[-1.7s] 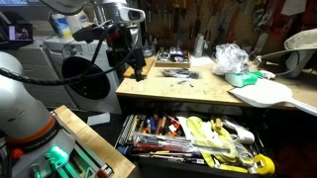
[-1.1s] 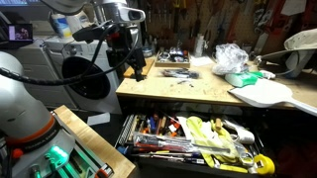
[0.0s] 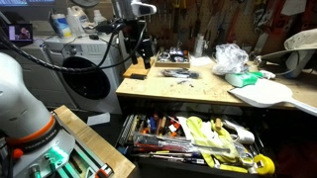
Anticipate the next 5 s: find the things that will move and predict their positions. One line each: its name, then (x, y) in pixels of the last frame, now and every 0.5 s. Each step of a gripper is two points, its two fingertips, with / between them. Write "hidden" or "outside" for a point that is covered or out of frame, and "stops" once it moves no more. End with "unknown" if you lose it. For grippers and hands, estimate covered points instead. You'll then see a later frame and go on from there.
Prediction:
clear plastic packet of tools: (180, 74) (180, 74) (180, 74) (180, 74) (180, 74) (180, 74) (180, 74) (180, 74) (174, 66) (167, 58) (156, 51)
gripper: (148, 68)/(137, 65) (162, 66)/(155, 61) (167, 64)/(162, 58) (169, 65)/(163, 58) (176, 71)/(173, 64) (180, 73)/(178, 65) (182, 73)/(181, 69) (182, 72)/(182, 72) (182, 68)/(182, 68) (179, 60)/(179, 60) (168, 51)/(168, 51)

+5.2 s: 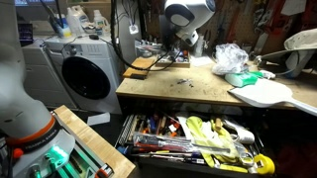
clear plastic packet of tools: (151, 48) (141, 47) (137, 48) (134, 50) (135, 56) (136, 61) (136, 65) (135, 66) stops
gripper: (162, 48)/(162, 48) (150, 45)/(150, 45) (150, 45)/(150, 45) (140, 46)/(140, 46) (137, 51)/(137, 51) (140, 56)/(140, 56) (139, 62)/(139, 62) (142, 63)/(138, 59) (153, 56)/(143, 48) (167, 57)/(158, 48) (177, 60)/(169, 53)

